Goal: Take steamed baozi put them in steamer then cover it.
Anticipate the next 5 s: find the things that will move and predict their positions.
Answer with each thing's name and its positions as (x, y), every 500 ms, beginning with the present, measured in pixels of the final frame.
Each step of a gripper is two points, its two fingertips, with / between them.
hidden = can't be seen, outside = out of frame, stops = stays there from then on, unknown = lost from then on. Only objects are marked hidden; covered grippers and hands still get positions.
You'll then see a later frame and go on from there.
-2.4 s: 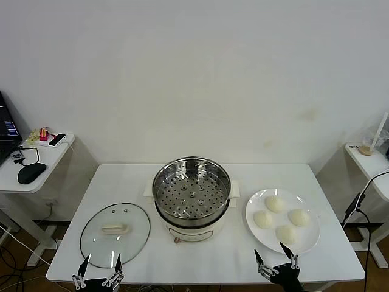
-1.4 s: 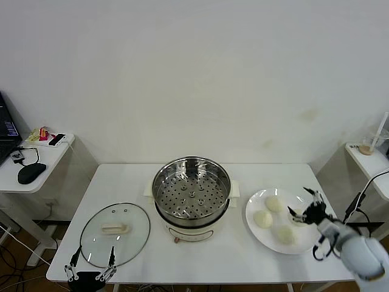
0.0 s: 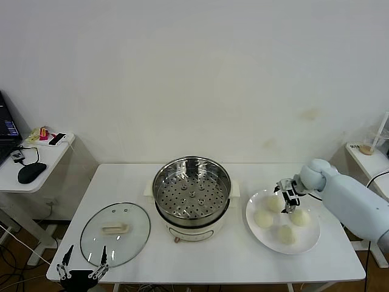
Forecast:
white baozi: (275, 204) (275, 204) (277, 196) (264, 163) (215, 151) (190, 164) (187, 171) (187, 174) stops
robot's left gripper: (74, 246)/(105, 247) (72, 245)/(103, 246) (74, 244)/(105, 245) (76, 240)/(106, 241) (73, 237)/(103, 238) (69, 239)/(99, 240) (69, 238)/(99, 239) (69, 236)/(100, 236) (71, 228)/(101, 230) (71, 223)/(101, 225) (69, 222)/(99, 225)
robot's right gripper: (275, 194)/(281, 213) (274, 197)/(278, 211) (276, 187)/(281, 201) (254, 145)/(258, 161) (197, 145)/(205, 160) (183, 163)/(196, 173) (184, 170)/(198, 178) (183, 164)/(202, 175) (212, 146)/(227, 164) (258, 167)/(267, 189) (267, 193)/(275, 215)

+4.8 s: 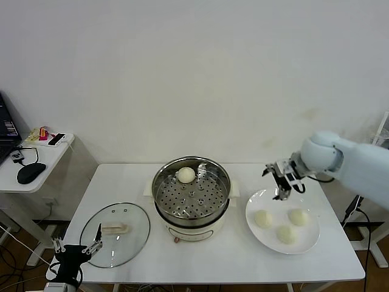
white baozi: (263, 219) (263, 219) (263, 219) (263, 219) (267, 207) (245, 179) (210, 167) (180, 181) (173, 189) (172, 193) (172, 193)
robot's left gripper: (70, 222)/(100, 224) (66, 223)/(97, 225) (63, 224)/(94, 226) (63, 224)/(93, 226) (65, 222)/(95, 224) (67, 217)/(97, 219) (61, 216)/(92, 218) (60, 216)/(91, 217) (59, 216)/(90, 217) (59, 214)/(90, 216) (66, 212)/(96, 215)
robot's right gripper: (266, 184)/(274, 206) (267, 202)/(274, 224) (262, 209)/(268, 229) (261, 211)/(265, 227) (267, 197)/(272, 212) (244, 159)/(248, 176) (196, 160)/(198, 177) (178, 178)/(179, 194) (173, 184)/(175, 201) (181, 171)/(186, 193) (236, 167)/(244, 190)

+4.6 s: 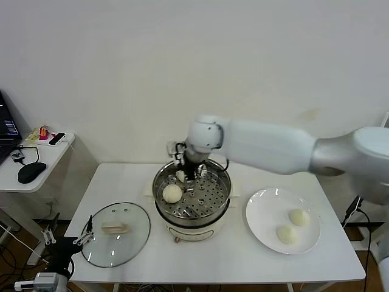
white baozi: (286, 234) (286, 234) (286, 234) (286, 234) (287, 234) (288, 233) (290, 217) (269, 176) (231, 182) (198, 190) (193, 200)
robot's left gripper: (60, 213)/(91, 215) (67, 213)/(98, 215) (68, 218)/(98, 221) (63, 222)/(94, 225) (62, 223)/(93, 225) (62, 222)/(93, 225) (62, 220)/(94, 223) (63, 221)/(94, 223) (57, 220)/(90, 222) (52, 221)/(85, 222) (51, 222)/(84, 222)
robot's right gripper: (189, 167)/(194, 189) (248, 171)/(257, 194) (285, 204)/(293, 227) (289, 218)/(296, 241) (287, 224)/(293, 246) (288, 226)/(293, 242) (286, 203)/(291, 220) (259, 164)/(264, 182) (213, 167)/(221, 184) (190, 188)/(203, 201) (186, 197)/(201, 208)

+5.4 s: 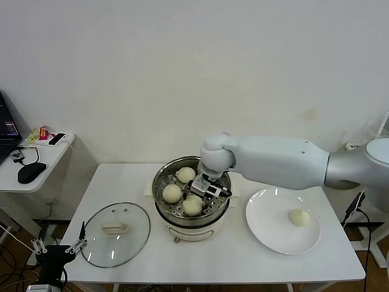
white baozi: (299, 217) (299, 217) (299, 217) (299, 217) (299, 217) (299, 217) (299, 217) (300, 212) (301, 204) (269, 188) (233, 183)
robot's left gripper: (51, 221)/(84, 222) (50, 220)/(84, 221) (53, 215)/(86, 217) (61, 213)/(92, 216) (59, 216)/(91, 220) (59, 219)/(91, 222) (59, 219)/(91, 222) (58, 220)/(89, 223) (59, 216)/(91, 219) stops
robot's right gripper: (185, 200)/(204, 212) (185, 187)/(205, 202) (216, 162)/(228, 183) (267, 171)/(274, 193) (292, 190)/(297, 211) (298, 203)/(303, 224) (298, 207)/(303, 227) (298, 209)/(302, 224) (297, 194)/(300, 209) (256, 158)/(259, 174) (214, 159)/(215, 176)

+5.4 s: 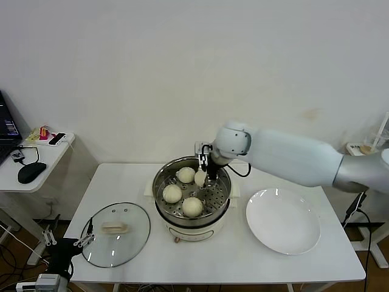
white baozi: (204, 178) (204, 186) stops
robot's left gripper: (60, 215)/(91, 217) (59, 215)/(90, 217) (59, 214)/(91, 216) (63, 211)/(94, 213) (69, 210)/(99, 214) (81, 216)/(99, 230) (98, 221)/(104, 236) (107, 216)/(110, 231) (110, 210)/(113, 225) (110, 207)/(112, 218) (112, 211)/(113, 213)
robot's right gripper: (205, 173)/(205, 189) (206, 178)/(206, 195) (209, 169)/(209, 191) (218, 148)/(209, 170) (248, 143)/(227, 158) (318, 195)/(292, 199) (332, 216)/(304, 217) (333, 227)/(305, 226) (335, 231)/(308, 231) stops

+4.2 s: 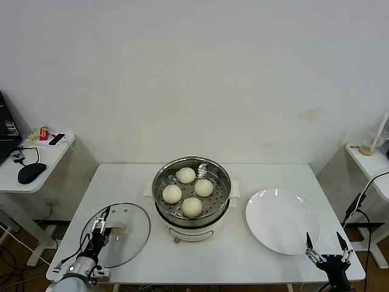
glass lid with cream handle: (115, 235) (115, 233) (110, 231) (93, 219) (117, 199) (143, 183) (178, 179) (191, 184) (192, 186) stops
robot's left gripper: (109, 207)/(112, 222) (111, 209)/(113, 217) (109, 210)/(109, 211) (88, 197)/(89, 198) (94, 172)/(95, 174) (137, 159)/(138, 161) (172, 156)/(173, 157) (187, 160)/(187, 161) (187, 162)/(187, 163) (189, 164)/(189, 165) (188, 165)/(189, 167)
robot's right gripper: (335, 232)/(307, 232) (334, 233)/(306, 233) (333, 231)/(305, 231) (327, 227)/(300, 229) (319, 227)/(292, 229) (309, 226)/(283, 229) (300, 228)/(275, 232) (293, 231)/(269, 235) (292, 231)/(268, 236) (290, 231)/(266, 237) (288, 232)/(265, 237)

